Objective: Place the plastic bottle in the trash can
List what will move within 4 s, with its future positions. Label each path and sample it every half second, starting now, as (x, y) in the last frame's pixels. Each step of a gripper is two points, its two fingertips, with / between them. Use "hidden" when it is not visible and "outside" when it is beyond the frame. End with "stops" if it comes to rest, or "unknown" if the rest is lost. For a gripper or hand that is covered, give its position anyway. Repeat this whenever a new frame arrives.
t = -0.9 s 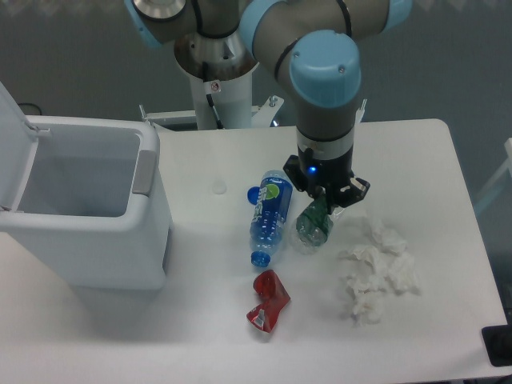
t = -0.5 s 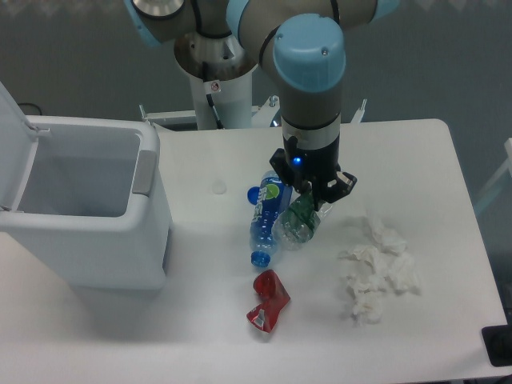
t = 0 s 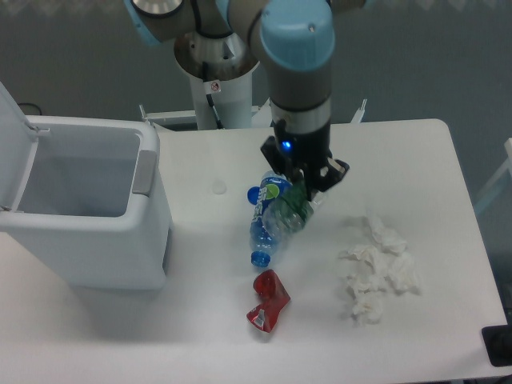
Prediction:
clear plastic bottle with green label: (292, 206) (219, 155) (112, 155) (51, 176) (43, 203) (70, 204) (78, 205) stops
gripper: (317, 200)/(303, 194) (243, 149)/(229, 142) (125, 143)/(109, 136) (51, 181)/(29, 172) (57, 195)/(23, 180) (63, 178)/(9, 153) (165, 187)/(106, 171) (330, 198)/(272, 192) (372, 223)/(324, 207)

